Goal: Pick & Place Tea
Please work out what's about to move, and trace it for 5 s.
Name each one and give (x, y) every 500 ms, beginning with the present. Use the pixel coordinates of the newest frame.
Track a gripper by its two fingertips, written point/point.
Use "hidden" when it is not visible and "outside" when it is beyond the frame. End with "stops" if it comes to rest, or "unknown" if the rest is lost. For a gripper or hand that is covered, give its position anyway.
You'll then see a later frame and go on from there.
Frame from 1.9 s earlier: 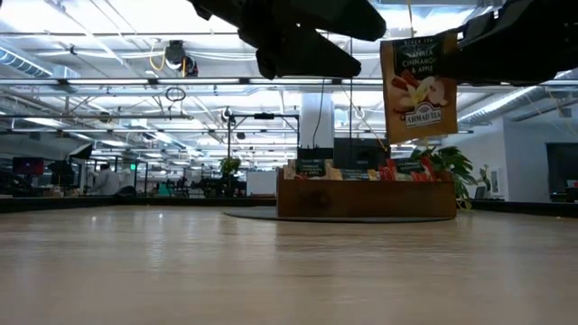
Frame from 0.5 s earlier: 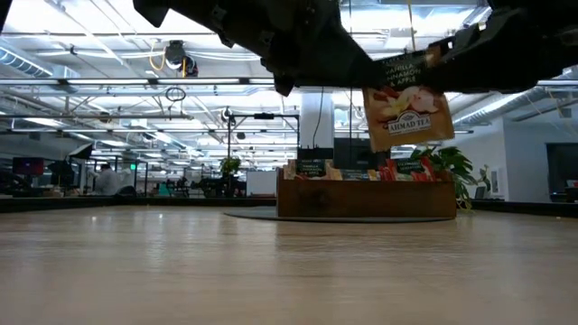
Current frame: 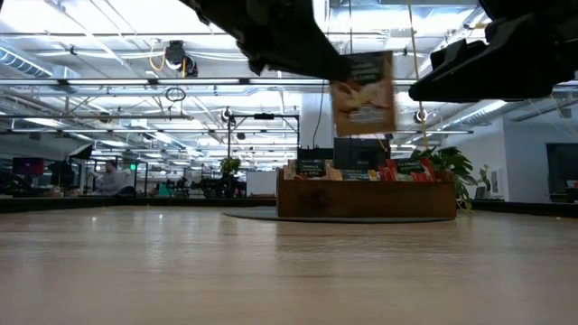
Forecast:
tan vanilla cinnamon apple tea packet: (362, 94) (309, 76) (300, 115) (303, 140) (306, 153) (308, 164) (307, 178) (308, 178) (308, 181) stops
robot's left gripper: (356, 80)/(356, 80) (299, 40)/(299, 40) (299, 94)/(299, 94) (289, 127)/(289, 127) (301, 141)/(301, 141) (296, 150)/(296, 149) (300, 173)/(301, 173) (299, 166)/(305, 165) (306, 111)/(308, 99) (318, 154)/(319, 153) (302, 167)/(302, 167)
robot's right gripper: (423, 92)/(408, 96) (422, 91)/(408, 95) (418, 93)/(417, 93) (421, 85)/(420, 85) (414, 85)/(414, 85) (414, 85)/(414, 85) (412, 83)/(412, 83) (413, 85)/(413, 85) (418, 109)/(418, 109) (411, 108)/(411, 108) (412, 112)/(412, 112)

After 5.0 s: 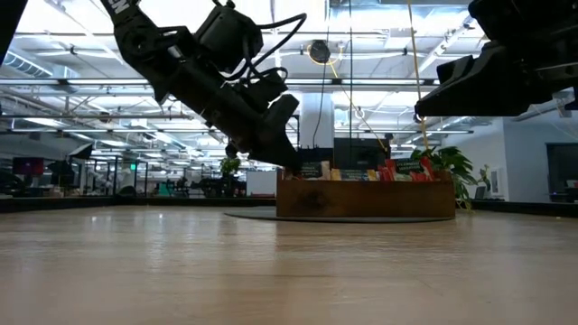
red strawberry tea packet: hidden hidden hidden hidden hidden hidden hidden (565, 240) (544, 241) (522, 241) (521, 241)
robot's left gripper: (302, 167)/(302, 167) (324, 137)/(325, 136) (345, 124)/(344, 123) (351, 111)/(350, 109) (355, 122)/(355, 120) (349, 116)/(348, 114) (359, 117)/(359, 116) (362, 122)/(361, 119) (358, 142)/(359, 140) (355, 149)/(356, 148) (398, 147)/(402, 143)
robot's right gripper: (412, 112)/(412, 112) (419, 120)/(419, 120) outside outside outside outside (568, 223)/(568, 223) outside outside (527, 252)/(527, 252) (550, 247)/(550, 247)

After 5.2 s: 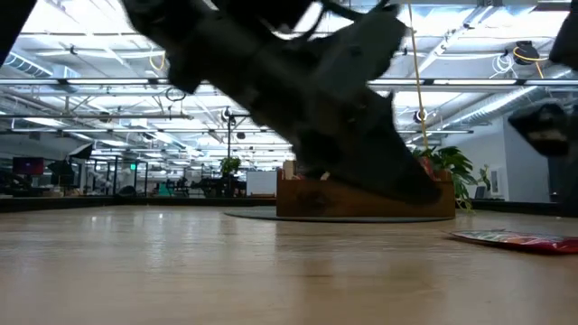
red strawberry tea packet: (521, 241) (545, 234) (522, 233) (523, 232) (525, 232) (525, 231) (525, 230) (536, 194) (481, 73) (446, 66) (453, 78)
robot's left gripper: (430, 197)/(436, 195) (426, 200)/(432, 199) (418, 201)/(448, 187) (411, 203)/(448, 180) (410, 212)/(448, 191) (443, 222)/(486, 198) (475, 229)/(518, 212) (521, 196)/(524, 196) (485, 58)/(486, 57) (444, 54)/(445, 54) (449, 72)/(450, 72)
robot's right gripper: (570, 230)/(570, 230) outside outside outside outside outside outside outside outside (538, 26)/(515, 34) (510, 56)/(481, 67)

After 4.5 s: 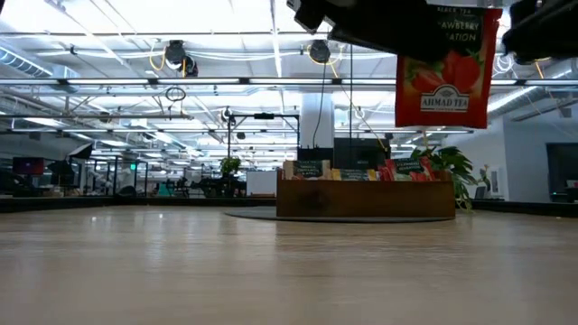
red strawberry tea packet: (446, 66) (453, 78) (460, 97) (465, 120) (473, 138) (484, 144) (495, 129) (502, 117) (497, 124) (491, 134) (462, 148)
robot's left gripper: (444, 54)/(445, 54) (449, 72)/(450, 72) (455, 97)/(456, 97) (460, 104)/(461, 103) (403, 110)/(419, 109) (281, 52)/(281, 52) (232, 53)/(232, 53) (177, 66)/(177, 66) (187, 84)/(186, 82) (190, 89)/(188, 86) (191, 87)/(190, 86)
robot's right gripper: (538, 26)/(515, 34) (510, 56)/(481, 67) (480, 75)/(459, 87) (476, 90)/(475, 90) (479, 106)/(479, 106) (488, 117)/(488, 117) (492, 108)/(492, 108) (508, 88)/(508, 88) (505, 100)/(505, 100) (506, 104)/(506, 104) (441, 59)/(441, 59)

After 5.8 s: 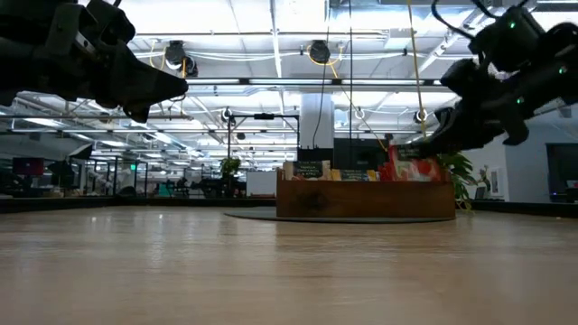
robot's left gripper: (191, 88)/(190, 88) (191, 89)/(190, 86) (191, 95)/(189, 92) (194, 71)/(192, 68) outside outside (143, 33)/(143, 33) (142, 92)/(142, 92) (142, 103)/(140, 102) stops
robot's right gripper: (416, 145)/(416, 145) (419, 168)/(419, 168) (418, 161)/(415, 162) (417, 132)/(414, 134) (443, 89)/(442, 89) (458, 71)/(458, 71) (455, 95)/(455, 95) (452, 102)/(452, 102) (441, 114)/(441, 114) stops

